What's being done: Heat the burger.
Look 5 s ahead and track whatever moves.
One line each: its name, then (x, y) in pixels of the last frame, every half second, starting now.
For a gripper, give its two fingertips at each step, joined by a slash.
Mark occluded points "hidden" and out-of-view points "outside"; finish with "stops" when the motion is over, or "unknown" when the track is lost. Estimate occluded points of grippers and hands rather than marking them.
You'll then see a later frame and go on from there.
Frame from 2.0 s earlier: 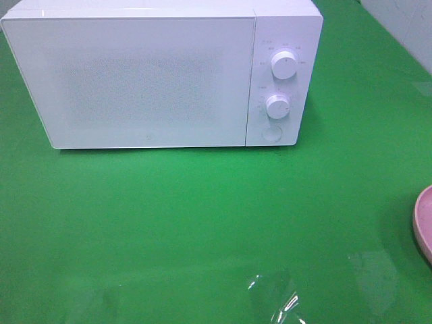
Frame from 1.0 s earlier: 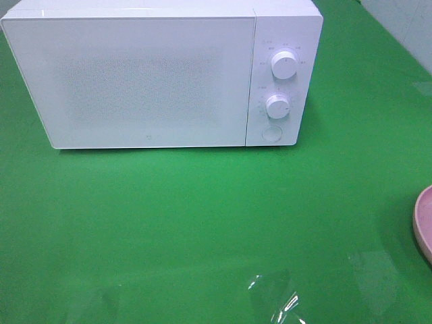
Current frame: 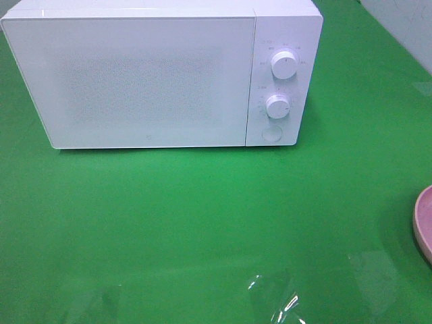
black robot gripper: outside outside outside outside (319, 139)/(324, 139) (295, 136)/(300, 136) (292, 136)/(297, 137) (297, 145)/(300, 149) (297, 156)/(297, 161) (291, 162)/(291, 167) (286, 146)/(286, 151)

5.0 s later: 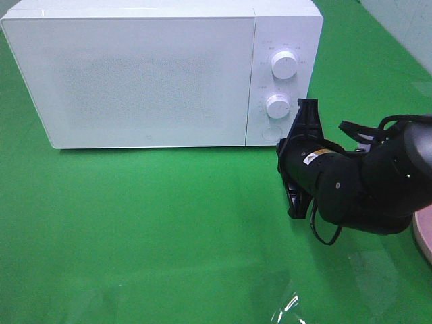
white microwave door: (137, 82) (137, 82) (137, 82) (137, 82) (135, 88) (131, 103) (118, 121) (78, 149) (62, 157) stops
black robot gripper: (286, 146)/(286, 151) (281, 136)/(281, 140) (279, 132)/(279, 136) (276, 132)/(276, 136) (273, 133)/(273, 137) (272, 133)/(272, 137) (271, 132)/(271, 136) (272, 132)/(272, 136) (272, 133)/(272, 137) (266, 141)/(266, 145) (252, 139)/(254, 142)

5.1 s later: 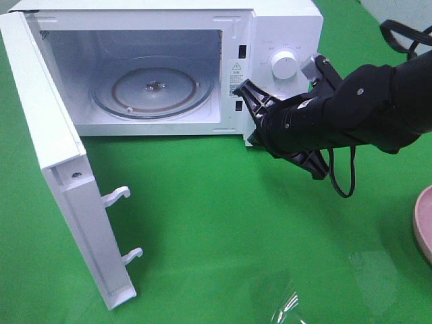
black robot gripper: (249, 138)/(252, 142) (241, 157)/(245, 159) (269, 193)/(274, 195) (322, 210)/(328, 212) (371, 201)/(377, 203) (403, 194)/(414, 192) (412, 220)/(429, 213) (408, 238)/(431, 230) (400, 245)/(431, 237) (396, 252)/(431, 242) (411, 254)/(429, 247)

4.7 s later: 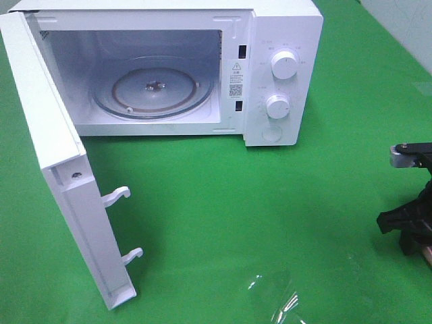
pink plate: (429, 226) (430, 228) (431, 229) hidden hidden hidden hidden (427, 201) (417, 194) (404, 190) (390, 185)
burger with lettuce: hidden hidden hidden hidden hidden hidden hidden hidden hidden (412, 163) (393, 161)
black robot gripper: (406, 254)/(429, 246) (415, 254)/(429, 248) (422, 253)/(429, 249) (426, 250)/(430, 246) (430, 247)/(431, 244) (431, 238)/(431, 235) (431, 233)/(431, 229) (431, 233)/(431, 229) (430, 229)/(431, 223) (424, 228)/(426, 220) (410, 227)/(412, 219)

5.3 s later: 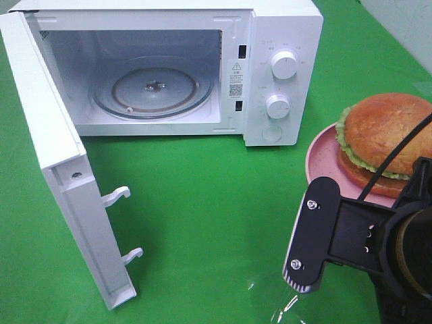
pink plate: (385, 174) (339, 184) (304, 171) (281, 160) (277, 158) (277, 162) (277, 166) (254, 159) (222, 148) (194, 139) (176, 129)
burger with lettuce: (389, 144) (317, 146) (284, 136) (258, 126) (250, 127) (251, 133) (251, 139) (230, 133) (200, 123) (173, 115) (157, 105)
black robot gripper: (406, 218)/(408, 210) (361, 228)/(362, 219) (334, 214)/(336, 206) (322, 196)/(324, 187) (325, 188)/(327, 180) (329, 188)/(331, 180) (333, 188)/(335, 180) (309, 179)/(311, 171) (271, 166)/(273, 159) (238, 156)/(240, 148) (216, 144)/(218, 136)

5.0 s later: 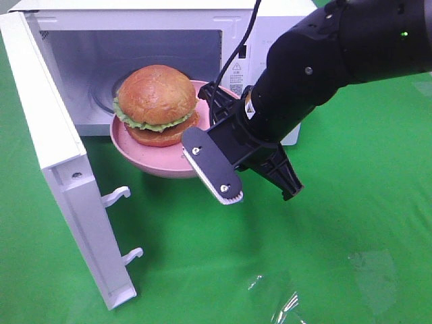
pink plate: (176, 129) (163, 118) (154, 109) (153, 101) (156, 97) (155, 94) (153, 92) stops
burger with lettuce: (157, 105) (146, 95) (139, 86) (139, 77) (141, 75) (139, 72) (138, 70) stops
black robot gripper: (216, 144)/(218, 136) (198, 131)/(200, 124) (184, 122)/(186, 115) (174, 115)/(176, 108) (172, 112)/(174, 105) (169, 110)/(171, 104) (167, 108)/(168, 102) (164, 107)/(165, 101) (161, 107)/(162, 101) (159, 106)/(161, 89) (167, 109)/(168, 92)

